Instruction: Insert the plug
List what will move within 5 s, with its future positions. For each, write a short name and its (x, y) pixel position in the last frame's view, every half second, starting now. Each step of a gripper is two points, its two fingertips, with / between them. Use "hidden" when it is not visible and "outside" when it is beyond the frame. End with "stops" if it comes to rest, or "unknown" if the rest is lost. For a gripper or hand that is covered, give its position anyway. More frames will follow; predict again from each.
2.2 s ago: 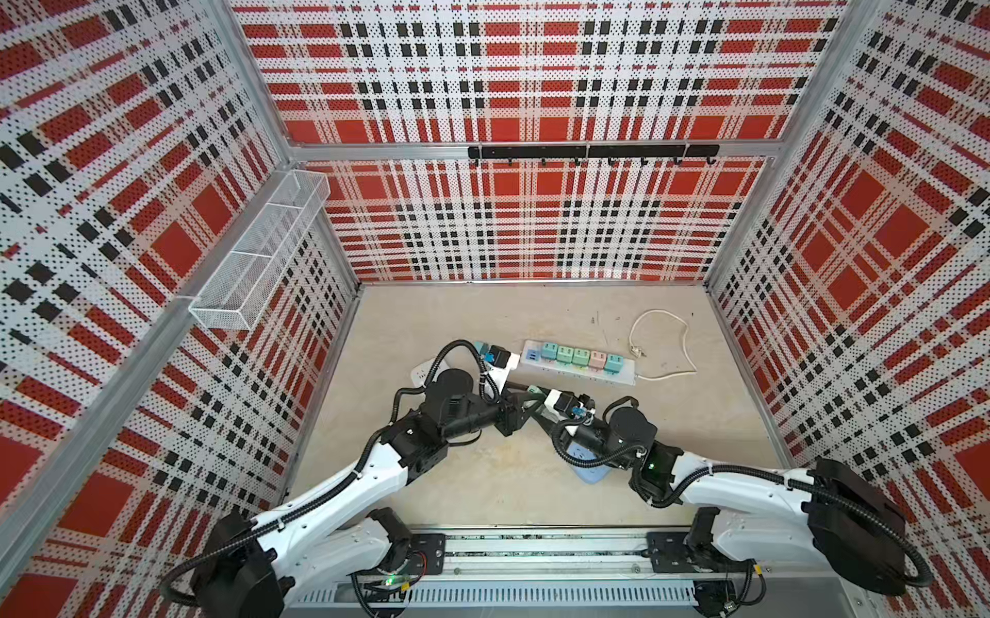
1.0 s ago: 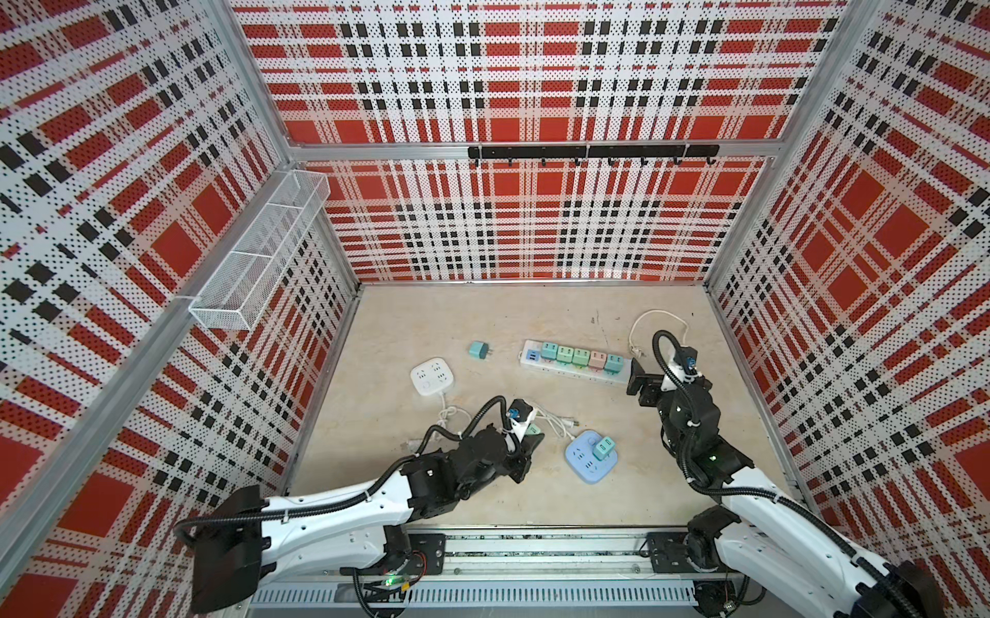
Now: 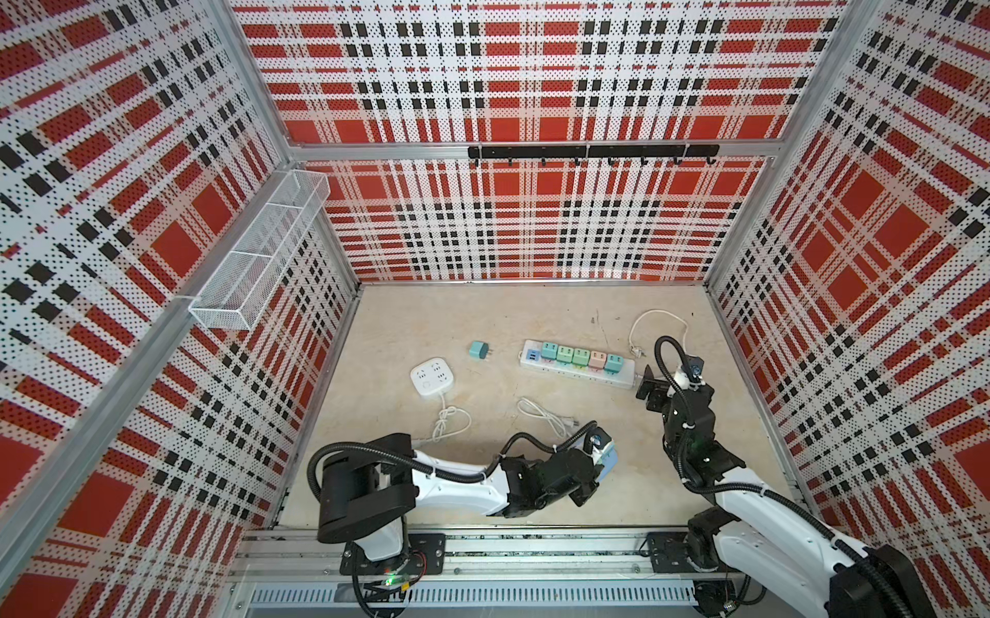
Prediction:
left gripper: (596, 467)/(585, 454) (596, 465)/(585, 453) (596, 463)/(585, 451) (597, 463)/(586, 450) (599, 462)/(588, 450) (603, 457)/(592, 445) (609, 451)/(599, 439) (603, 444)/(588, 427) (572, 427)/(555, 405) (444, 368)/(430, 345) (447, 340)/(435, 320)
right gripper: (637, 397)/(647, 366) (637, 397)/(647, 366) (637, 397)/(647, 366) (637, 397)/(647, 366) (637, 397)/(647, 366) (637, 397)/(647, 366) (637, 397)/(647, 366) (636, 398)/(645, 367) (617, 400)/(623, 370) (526, 408)/(518, 380) (498, 423)/(487, 399)

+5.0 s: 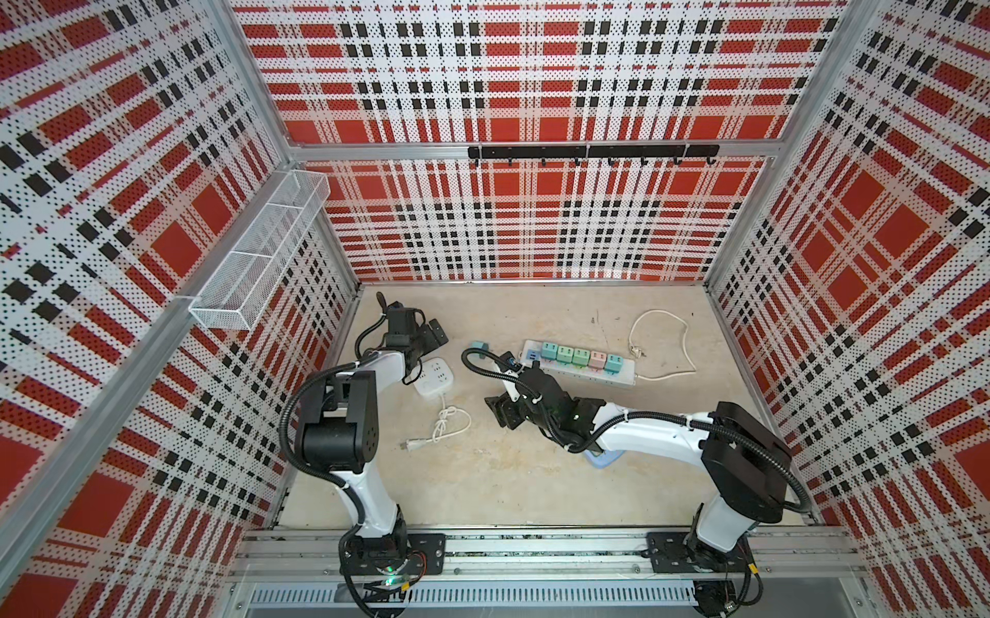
teal plug: (478, 349) (478, 349) hidden hidden hidden hidden hidden (504, 360) (504, 366) (503, 375) (503, 383)
white square power socket: (432, 377) (432, 377) (432, 377) (432, 377) (435, 383) hidden (444, 399) (444, 399) hidden hidden hidden
left gripper: (447, 340)/(435, 320) (465, 351)/(457, 330) (467, 358)/(458, 336) (446, 339)/(433, 320) (458, 346)/(446, 328) (477, 376)/(468, 356) (473, 384)/(468, 361) (467, 386)/(469, 360) (476, 391)/(481, 366) (491, 392)/(494, 370) (503, 393)/(505, 374)
right gripper: (498, 423)/(487, 399) (490, 373)/(486, 354) (480, 358)/(475, 341) (473, 359)/(468, 341) (473, 361)/(468, 344) (474, 363)/(470, 346) (484, 371)/(478, 355) (497, 373)/(499, 358) (502, 377)/(510, 361) (503, 386)/(509, 370) (502, 397)/(512, 374)

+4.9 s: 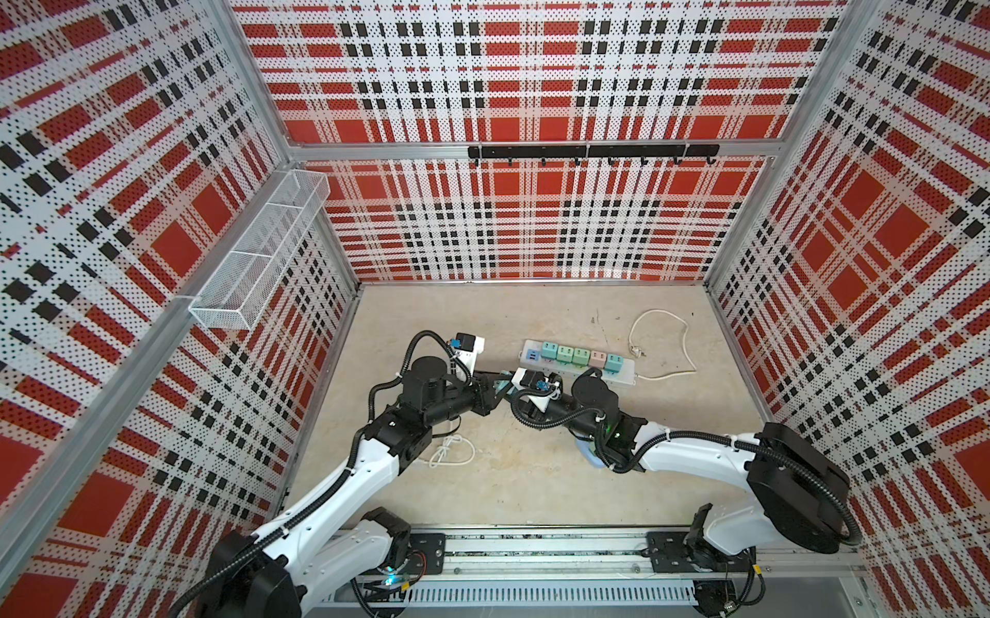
teal plug: (503, 383) (495, 370) (475, 358) (463, 366) hidden (439, 354) (404, 346) (397, 350) (424, 357) (459, 365) hidden
white square power socket: hidden hidden (444, 399) (444, 399) (444, 399) (444, 399) (444, 399) (444, 399) (464, 402) (489, 406) (494, 411)
left gripper: (503, 394)/(504, 374) (495, 380)/(496, 362) (476, 368)/(472, 351) (464, 387)/(456, 374) (456, 392)/(447, 380) (444, 362)/(435, 349) (415, 351)/(399, 343) (408, 353)/(393, 347) (434, 360)/(419, 352) (467, 368)/(453, 358) (485, 385)/(473, 374)
right gripper: (504, 394)/(509, 377) (517, 395)/(544, 362) (574, 390)/(596, 360) (616, 402)/(615, 371) (603, 405)/(601, 374) (568, 408)/(560, 377) (472, 442)/(459, 419) (462, 452)/(450, 433) (486, 466)/(473, 445) (518, 480)/(504, 457) (560, 451)/(551, 424)

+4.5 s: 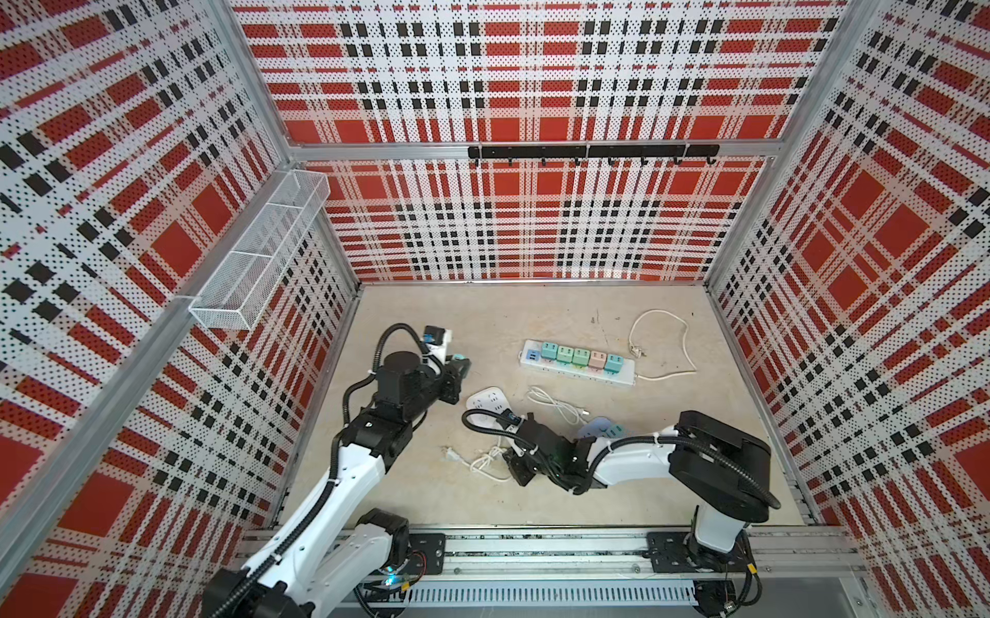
teal plug: (459, 365) hidden hidden hidden hidden hidden hidden hidden hidden (520, 396) (482, 374)
white square power socket: (489, 406) (494, 411) (500, 415) (505, 419) (506, 419) (506, 419) (508, 418) (512, 417) (515, 417) (515, 417) hidden
left gripper: (467, 368)/(453, 358) (485, 385)/(473, 374) (503, 402)/(492, 390) (519, 415)/(509, 403) (524, 413)/(513, 402) (522, 414)/(511, 402) (523, 415)/(513, 403) (528, 413)/(518, 401) (533, 413)/(523, 401) (531, 407)/(519, 394) (489, 379)/(476, 369)
right gripper: (518, 480)/(504, 457) (560, 451)/(551, 424) (602, 422)/(597, 391) (640, 398)/(639, 364) (649, 397)/(650, 364) (646, 399)/(646, 365) (645, 399)/(645, 365) (645, 399)/(645, 365) (645, 399)/(645, 365) (616, 406)/(612, 375) (539, 436)/(527, 408)

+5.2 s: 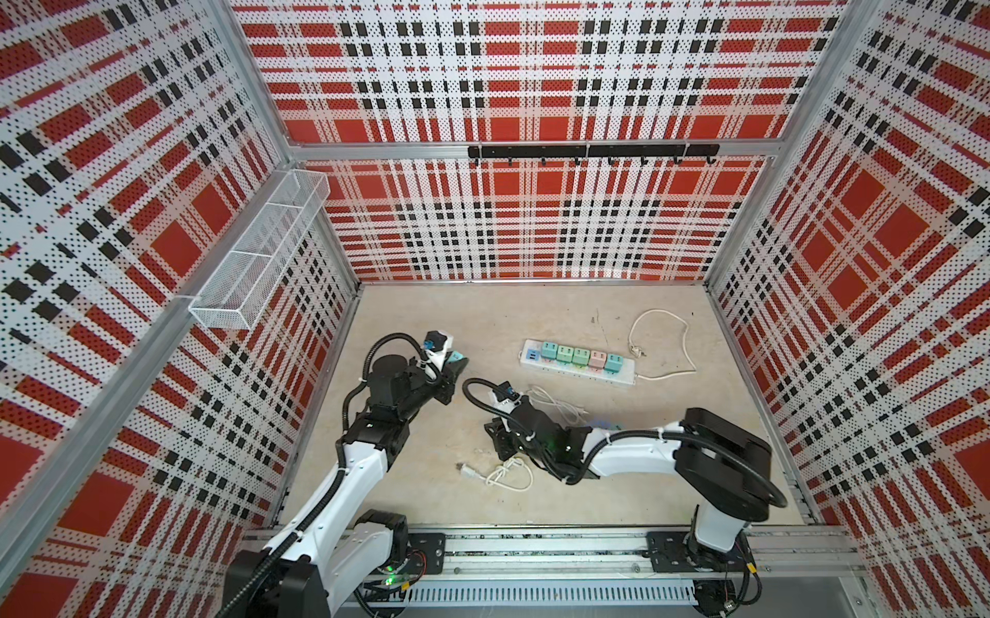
teal plug: (456, 360) (468, 364) (498, 382) hidden hidden hidden hidden hidden hidden hidden hidden
left gripper: (464, 365)/(450, 355) (476, 370)/(462, 360) (504, 388)/(492, 377) (534, 414)/(524, 401) (545, 417)/(534, 405) (551, 417)/(540, 405) stops
right gripper: (500, 453)/(486, 426) (517, 473)/(507, 450) (546, 473)/(537, 450) (583, 429)/(574, 397) (635, 412)/(635, 379) (649, 411)/(651, 379) (650, 411)/(650, 380) (650, 411)/(650, 380) (648, 411)/(648, 380) (648, 411)/(648, 380) (639, 405)/(642, 375)

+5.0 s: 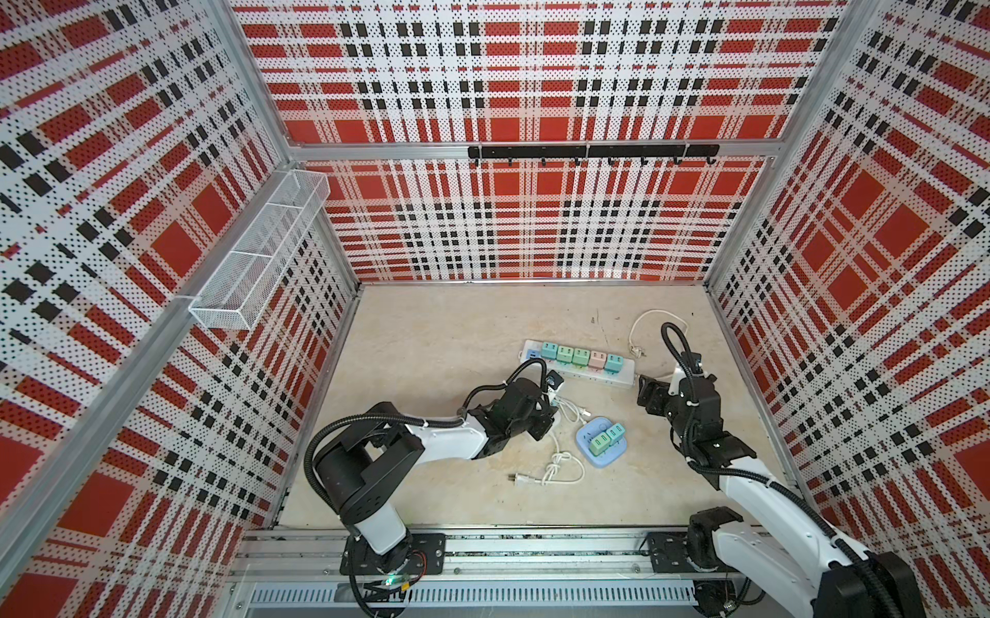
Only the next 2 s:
left gripper: (555, 414)/(543, 400) (549, 402)/(524, 386) (438, 405)/(433, 375) (443, 394)/(439, 365) (449, 383)/(445, 355)
right gripper: (639, 405)/(642, 375) (651, 391)/(661, 360) (640, 394)/(645, 366) (643, 389)/(649, 362) (647, 383)/(653, 357)

